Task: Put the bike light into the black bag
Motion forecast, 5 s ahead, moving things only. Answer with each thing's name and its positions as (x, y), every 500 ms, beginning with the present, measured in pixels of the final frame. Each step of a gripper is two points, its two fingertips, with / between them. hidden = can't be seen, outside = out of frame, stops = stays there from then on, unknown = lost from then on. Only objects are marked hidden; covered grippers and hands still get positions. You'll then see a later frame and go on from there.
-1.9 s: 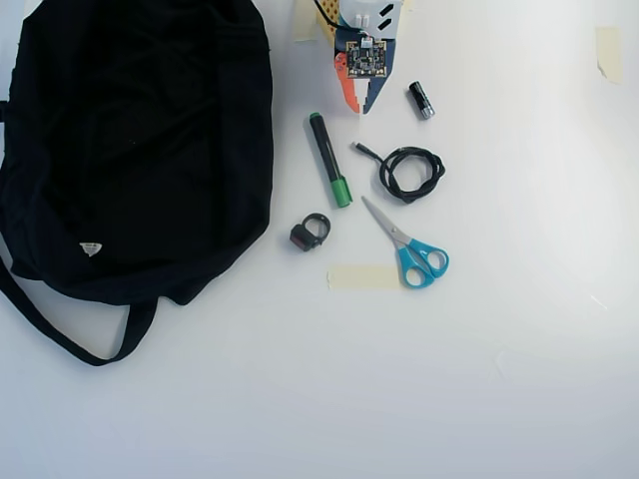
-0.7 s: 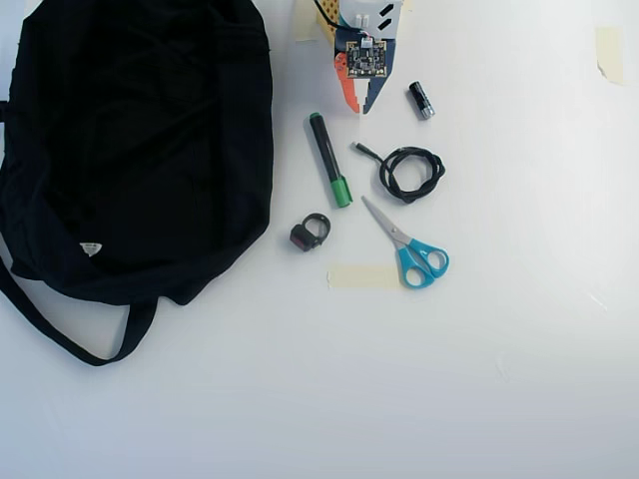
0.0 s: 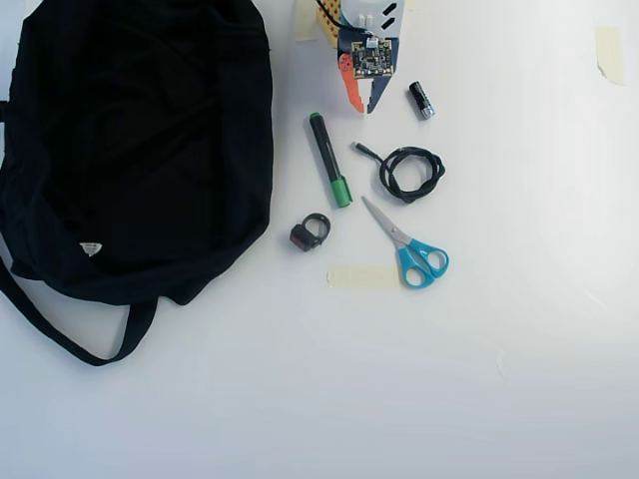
gripper: (361, 116)/(361, 116) (372, 162)/(372, 162) (397, 256)/(397, 256) (364, 331)/(365, 331) (382, 331)/(382, 331) (361, 279)/(361, 279) (324, 242)/(324, 242) (319, 242)/(325, 235) (317, 251)/(337, 230) (321, 248)/(345, 222) (325, 245)/(347, 218)

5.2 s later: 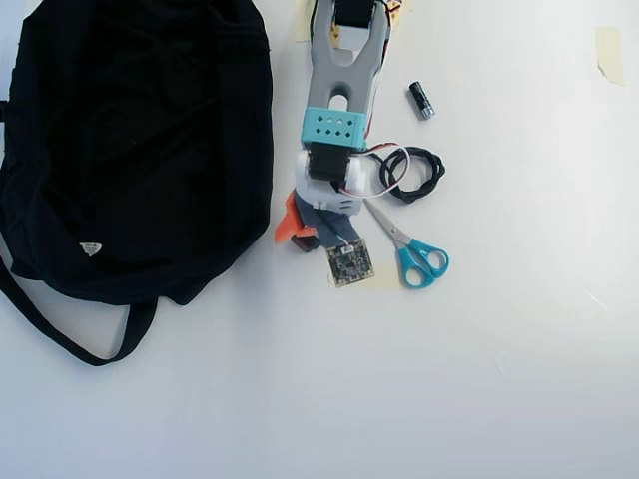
black bike light with ring mount: (310, 234) hidden hidden hidden hidden (316, 249) (316, 249) (316, 249) (317, 248) (321, 245) (325, 248)
gripper: (326, 246)/(347, 219) (328, 250)/(349, 223) (328, 250)/(349, 223) (327, 256)/(348, 228) (327, 256)/(346, 227) (318, 255)/(337, 225) (310, 255)/(330, 226) (314, 264)/(333, 235) (325, 264)/(342, 235) (325, 266)/(329, 259) (323, 274)/(325, 271)

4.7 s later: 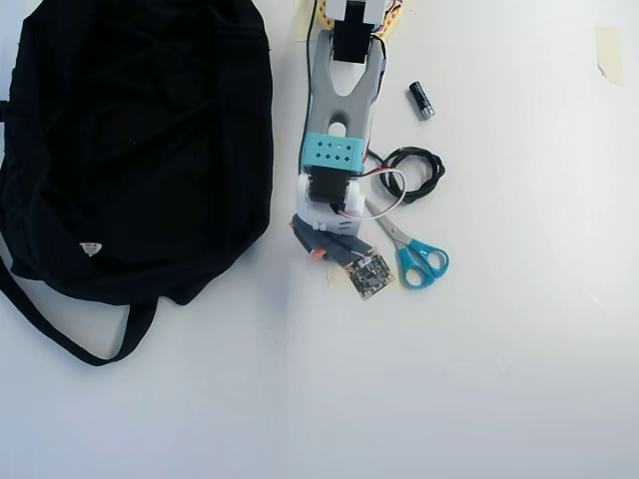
black bike light with ring mount: (323, 243) (326, 250) (330, 246) (308, 226) (286, 206) (210, 130) (149, 69) (139, 103) (139, 114) stops
gripper: (328, 266)/(329, 263) (322, 277)/(323, 275) (318, 268)/(320, 266) (300, 261)/(301, 260) (282, 234)/(282, 234) (201, 146)/(202, 146) (131, 74)/(131, 74) (141, 100)/(179, 109) (335, 137)/(335, 137) (350, 135)/(350, 135) (360, 124)/(360, 123)

